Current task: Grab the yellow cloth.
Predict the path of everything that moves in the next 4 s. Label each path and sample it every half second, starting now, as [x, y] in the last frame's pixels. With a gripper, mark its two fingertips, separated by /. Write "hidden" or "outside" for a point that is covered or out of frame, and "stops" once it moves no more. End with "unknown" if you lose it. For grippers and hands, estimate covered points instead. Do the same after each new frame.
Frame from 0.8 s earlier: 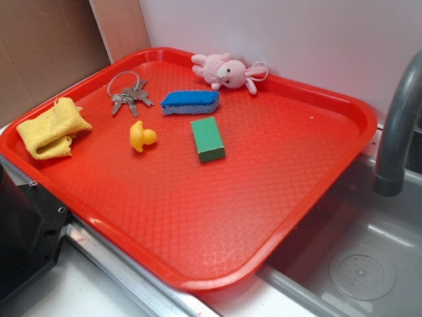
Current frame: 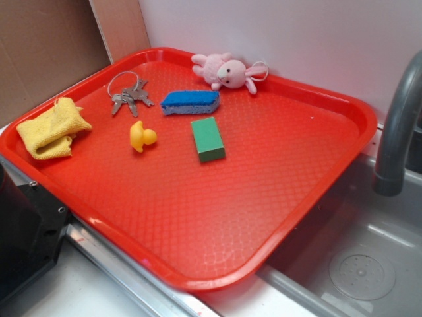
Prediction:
yellow cloth: [53, 129] [53, 129] [53, 129] [53, 129] [55, 130] [57, 129] [62, 128] [75, 120] [121, 82]
robot's right gripper: outside [24, 14]/[76, 8] [34, 69]/[89, 59] [38, 125]/[91, 115] [40, 146]/[89, 138] [59, 141]/[85, 136] [67, 137]/[81, 135] [81, 121]/[94, 122] [115, 65]/[128, 64]

